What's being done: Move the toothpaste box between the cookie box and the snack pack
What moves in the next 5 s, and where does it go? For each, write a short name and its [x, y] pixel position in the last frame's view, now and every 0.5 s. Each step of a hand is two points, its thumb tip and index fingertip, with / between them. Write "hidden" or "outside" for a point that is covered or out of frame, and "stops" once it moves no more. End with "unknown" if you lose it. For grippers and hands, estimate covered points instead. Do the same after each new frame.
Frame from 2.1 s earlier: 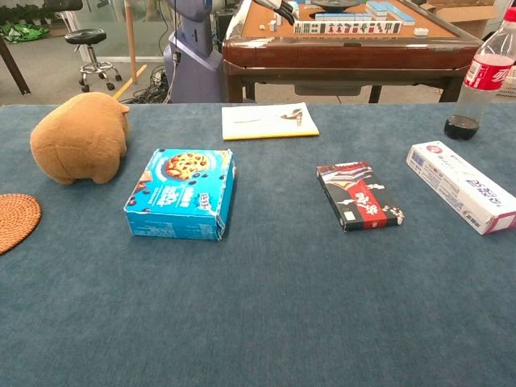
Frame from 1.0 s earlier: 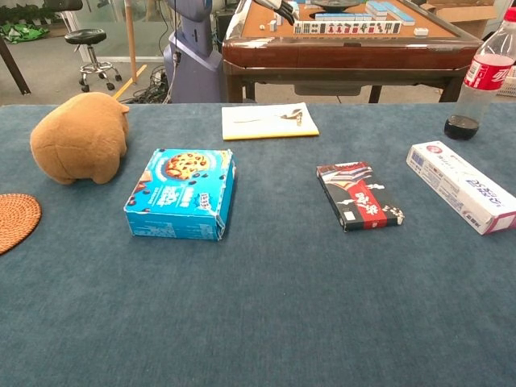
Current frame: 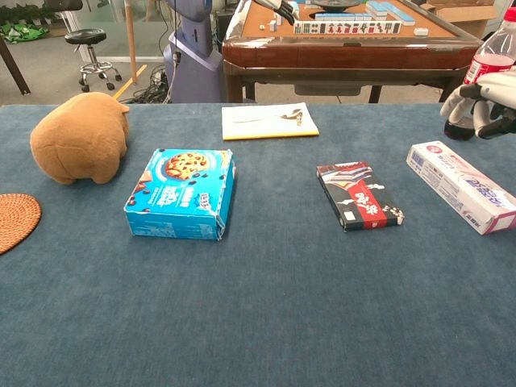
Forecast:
white and pink toothpaste box: [463, 186] [463, 186] [463, 186] [463, 186] [475, 195] [491, 210] [506, 228] [514, 243] [514, 260] [514, 274] [512, 287]
five-fingered robot hand: [480, 134]/[443, 113] [454, 137]/[425, 118] [441, 144]/[417, 125] [433, 155]/[409, 136] [454, 158]/[426, 141] [483, 167]/[449, 148] [508, 181]/[467, 162] [514, 198]/[495, 177] outside outside outside

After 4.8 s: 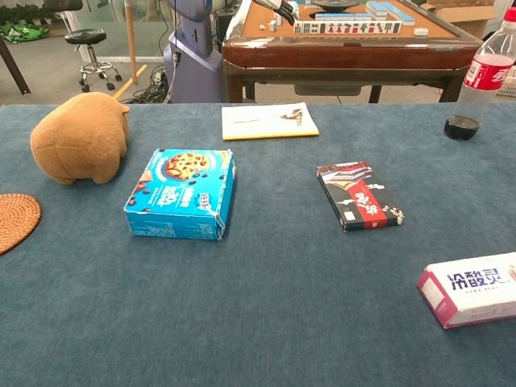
white and pink toothpaste box: [513, 285] [510, 291] [501, 292] [485, 294] [464, 304] [455, 314] [444, 317] [413, 318] [370, 319] [345, 320] [345, 320]
five-fingered robot hand: outside outside outside outside outside outside [514, 327]/[499, 287] [514, 327]/[476, 288] [514, 326]/[435, 290] [514, 313]/[422, 281] [506, 268]/[417, 258]

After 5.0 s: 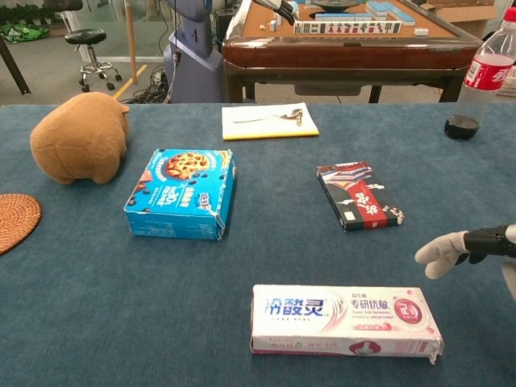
white and pink toothpaste box: [345, 320] [345, 320] [345, 320] [345, 320] [345, 320] [346, 314] [336, 298] [317, 285] [304, 276] stops
five-fingered robot hand: [506, 268]/[417, 258] [498, 293]/[403, 294] [475, 314]/[413, 319] [474, 352]/[409, 353] [443, 361]/[383, 360] [433, 344]/[382, 344] [417, 303]/[377, 308] [392, 283]/[359, 290] [376, 280]/[345, 287] [406, 260]/[376, 268] [416, 243]/[386, 253]

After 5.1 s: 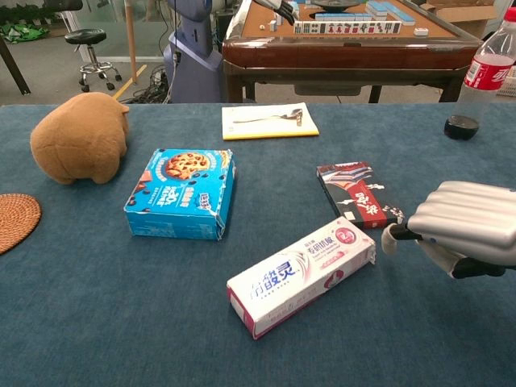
white and pink toothpaste box: [302, 275] [290, 278] [288, 279] [269, 281] [261, 275] [261, 275] [261, 275] [261, 275] [261, 275] [261, 275] [272, 264]
five-fingered robot hand: [418, 240]/[389, 250] [402, 244]/[372, 253] [405, 253]/[376, 263] [367, 245]/[339, 254] [346, 221]/[322, 231] [359, 244]/[324, 256] [324, 295]/[283, 305] [290, 330]/[245, 336] [267, 338]/[219, 340] [264, 338]/[221, 338] [294, 323]/[252, 325]

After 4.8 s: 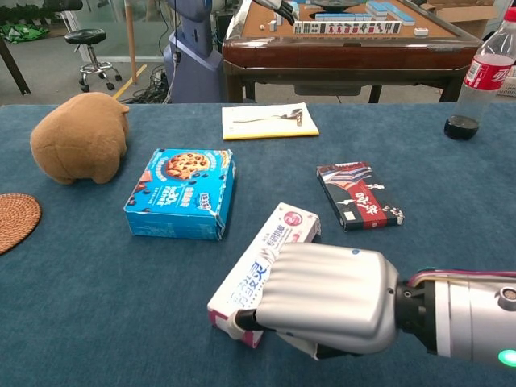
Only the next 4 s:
white and pink toothpaste box: [265, 270] [280, 254] [291, 236] [287, 219] [287, 205] [292, 197] stops
five-fingered robot hand: [276, 332]/[235, 334] [316, 309]/[273, 312] [339, 281]/[298, 285] [323, 256]/[287, 261] [321, 236]/[289, 241] [332, 226]/[302, 232] [354, 218]/[316, 223] [440, 191]/[397, 187] [514, 165]/[485, 152]

